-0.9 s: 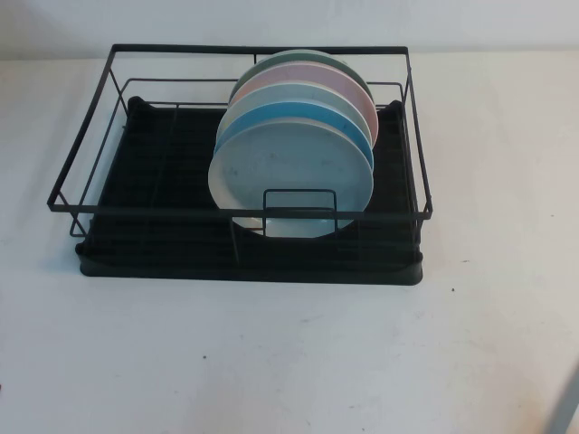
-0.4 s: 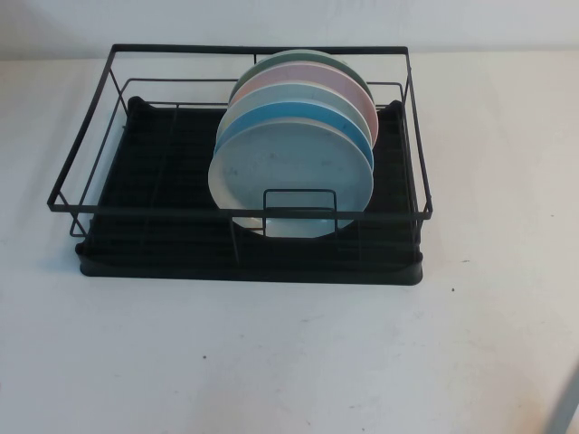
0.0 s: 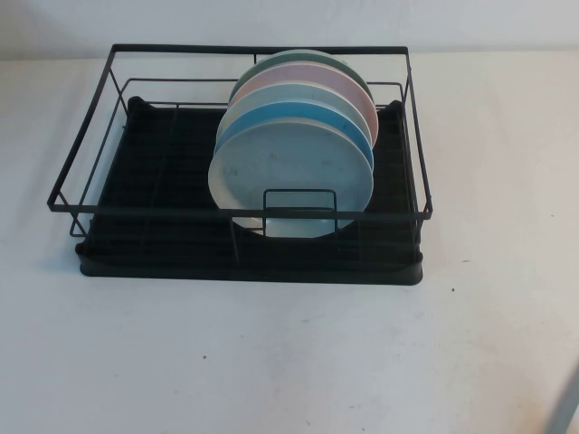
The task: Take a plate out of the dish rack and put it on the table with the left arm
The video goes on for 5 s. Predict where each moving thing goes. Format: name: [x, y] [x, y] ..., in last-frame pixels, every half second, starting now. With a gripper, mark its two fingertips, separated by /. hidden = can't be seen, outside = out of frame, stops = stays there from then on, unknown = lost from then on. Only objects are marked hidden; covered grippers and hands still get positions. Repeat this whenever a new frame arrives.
grey plate: [290, 178] [290, 178] [290, 178] [290, 178] [290, 178] [292, 178] [288, 151] [283, 117] [243, 140] [216, 213] [244, 304]
robot's left gripper: outside outside [21, 214]/[21, 214] [198, 103]/[198, 103] [286, 121]/[292, 153] [286, 93]/[295, 126] [289, 119]/[295, 149] [284, 94]/[285, 99] outside [156, 209]/[160, 210] [182, 322]/[185, 321]

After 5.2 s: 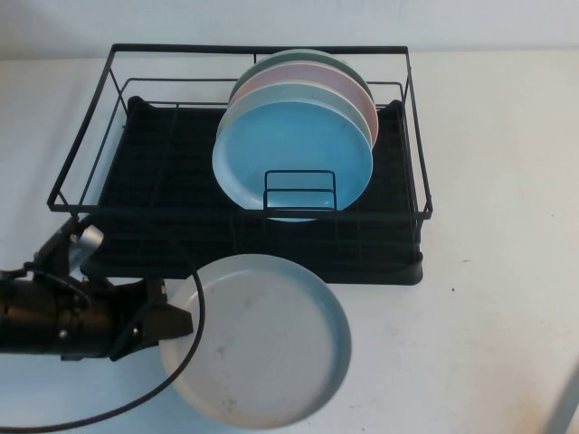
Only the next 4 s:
grey plate: [255, 341] [253, 351] [255, 357] stops
robot's left gripper: [187, 327]/[190, 325] [186, 332]/[197, 328] [165, 293]/[188, 284] [67, 195]/[67, 196] [77, 306]/[78, 306] [71, 411]/[71, 412] outside outside outside

